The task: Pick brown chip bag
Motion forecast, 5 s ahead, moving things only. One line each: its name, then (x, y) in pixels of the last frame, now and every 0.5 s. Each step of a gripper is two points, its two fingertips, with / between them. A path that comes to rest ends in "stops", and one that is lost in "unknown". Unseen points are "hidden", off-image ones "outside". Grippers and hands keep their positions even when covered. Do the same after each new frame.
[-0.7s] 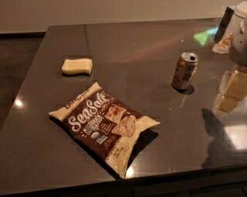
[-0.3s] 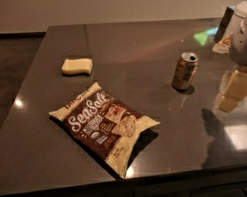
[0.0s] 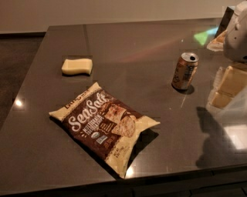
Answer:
brown chip bag: (103, 124) (103, 124) (103, 124) (103, 124) (103, 124) (103, 124) (104, 124) (104, 124) (106, 122) (109, 118) (114, 110)
robot gripper: (213, 111)/(209, 47) (185, 99)/(182, 40) (156, 101)/(155, 45) (133, 113)/(133, 57) (121, 129)/(123, 73) (114, 143)/(116, 87) (115, 146)/(116, 95) (115, 143)/(116, 107) (118, 130)/(119, 114) (123, 116)/(123, 110) (126, 103)/(126, 98)

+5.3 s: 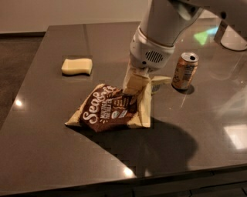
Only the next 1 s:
brown chip bag: (118, 105) (128, 93) (133, 80)
robot gripper: (128, 95)/(127, 90) (132, 78)/(130, 73) (134, 62)/(132, 58)

